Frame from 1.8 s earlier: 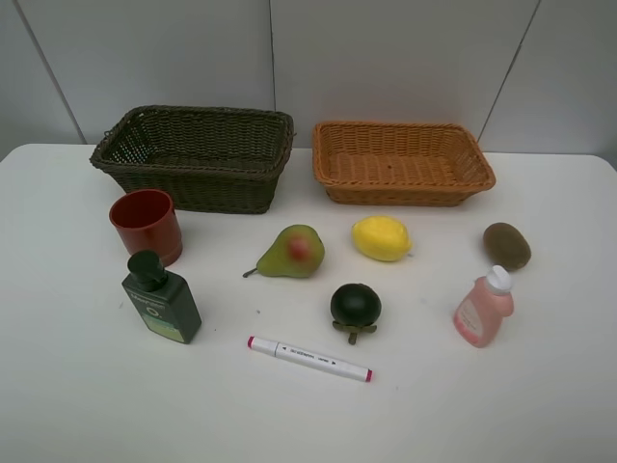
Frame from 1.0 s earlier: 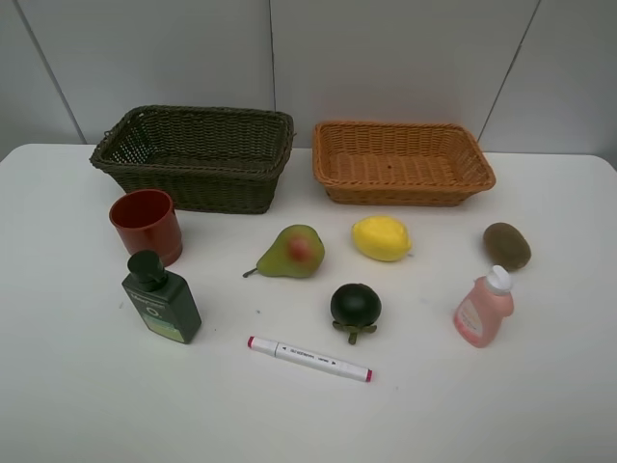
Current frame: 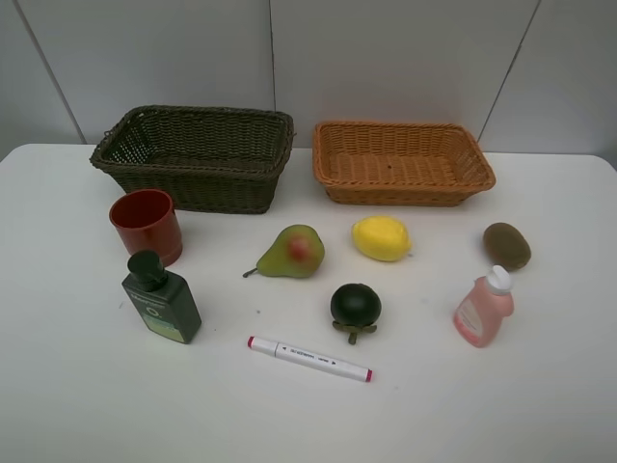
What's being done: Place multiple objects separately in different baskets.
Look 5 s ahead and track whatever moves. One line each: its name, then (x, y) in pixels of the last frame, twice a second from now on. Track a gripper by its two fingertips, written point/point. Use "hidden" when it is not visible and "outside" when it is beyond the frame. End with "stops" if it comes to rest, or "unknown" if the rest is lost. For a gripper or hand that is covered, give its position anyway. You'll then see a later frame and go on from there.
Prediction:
black robot gripper: outside outside outside outside outside outside (500, 281)/(574, 267) (484, 288)/(553, 274) (472, 300)/(537, 286) (463, 316)/(526, 301) (458, 325)/(519, 309)

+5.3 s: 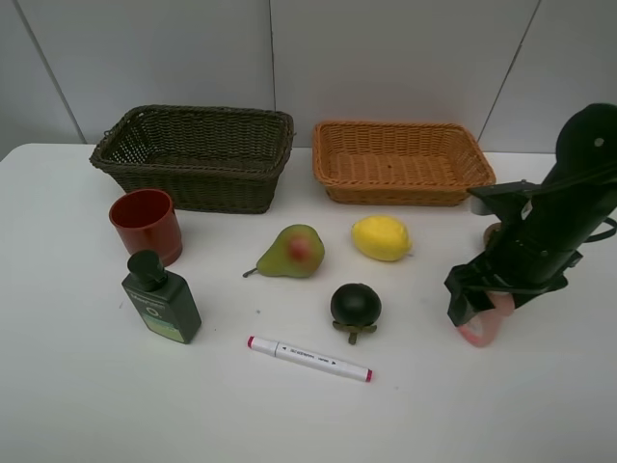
pink bottle with white cap: (484, 308) (484, 308) (486, 299) (491, 274) (496, 198) (431, 108) (351, 96) (281, 91) (257, 114) (245, 136) (243, 152)
black robot gripper: (456, 325)/(517, 308) (471, 324)/(509, 308) (478, 316)/(508, 301) (483, 290)/(515, 276) (488, 212)/(523, 195) (420, 120)/(457, 105) (338, 106)/(367, 99) (268, 100)/(291, 99) (246, 122)/(268, 121) (234, 144)/(255, 143) (232, 159)/(254, 158)

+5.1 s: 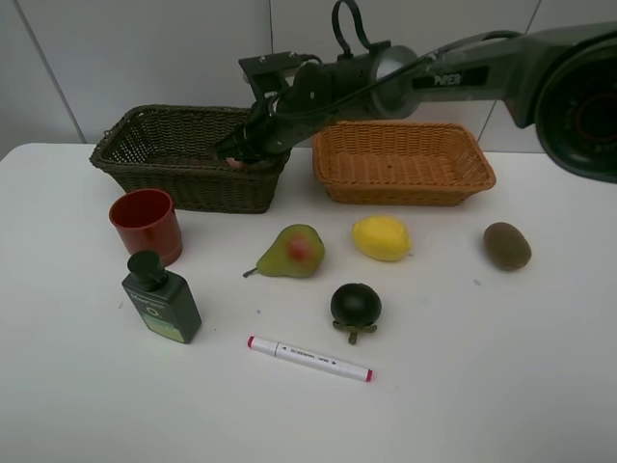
pink bottle with white cap: (243, 153) (243, 153) (247, 159) (242, 165) (240, 166) stops
black robot gripper: (232, 160)/(254, 159) (230, 160)/(255, 159) (225, 163)/(271, 154) (224, 163)/(273, 153) (227, 142)/(276, 129) (235, 104)/(289, 85) (300, 96)/(360, 77) (365, 88)/(431, 69) (425, 78)/(497, 59) (473, 73)/(551, 58) (525, 129)/(608, 115)

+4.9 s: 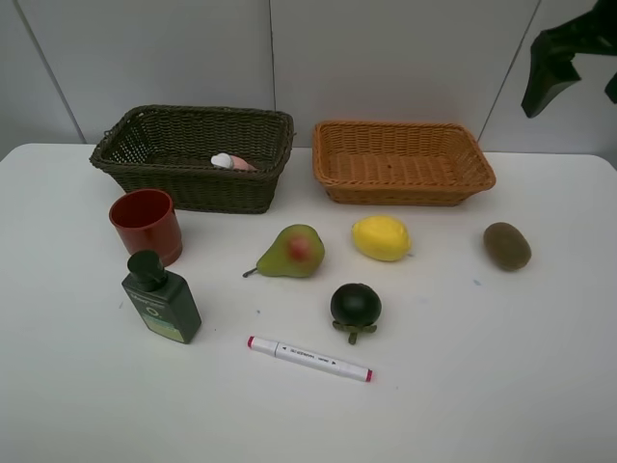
brown kiwi: (507, 246) (507, 246) (507, 246) (507, 246) (506, 246) (503, 247) (503, 249) (509, 240) (526, 187) (542, 133) (519, 98)
black robot gripper: (529, 117)/(614, 102) (504, 193)/(579, 179) (493, 227)/(562, 216) (479, 248)/(542, 236) (477, 260)/(535, 247) (482, 264)/(527, 251) (487, 267)/(524, 254) (492, 258)/(532, 245) (506, 205)/(550, 194) (519, 151)/(568, 143) (496, 114)/(544, 105)

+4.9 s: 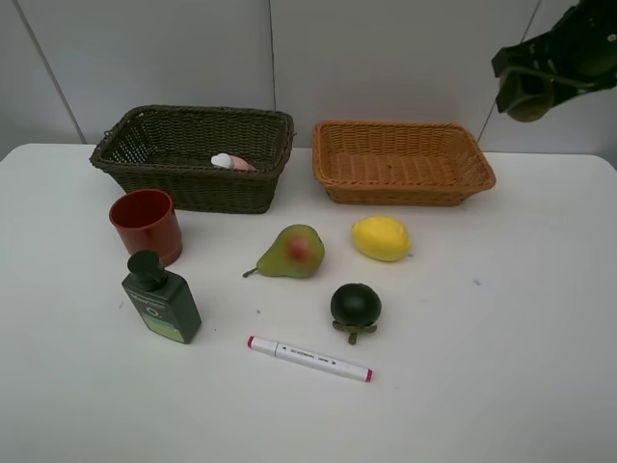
brown kiwi: (525, 95) (486, 110) (447, 131) (436, 157) (431, 159) (401, 161) (350, 155) (340, 155) stops
black robot gripper: (501, 112)/(550, 103) (466, 124)/(508, 118) (431, 144)/(468, 138) (420, 170)/(456, 163) (417, 171)/(456, 165) (407, 172)/(463, 168) (408, 169)/(464, 165) (408, 153)/(468, 147) (370, 181)/(431, 168) (338, 207)/(398, 185) (352, 248)/(395, 212)

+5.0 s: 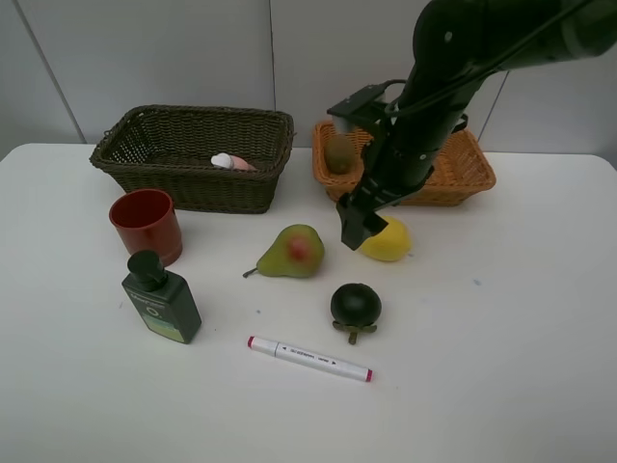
yellow lemon: (381, 238) (381, 238) (381, 238) (381, 238) (381, 238) (381, 238) (383, 240) (385, 240) (392, 225) (394, 180) (386, 126)
black robot gripper: (352, 248)/(395, 212) (359, 240)/(394, 206) (361, 250)/(394, 215) (364, 261)/(394, 224) (365, 266)/(393, 228) (364, 264)/(392, 228) (371, 261)/(391, 230) (373, 262)/(393, 230) (380, 247)/(402, 215) (377, 201)/(409, 170) (362, 137)/(407, 116)

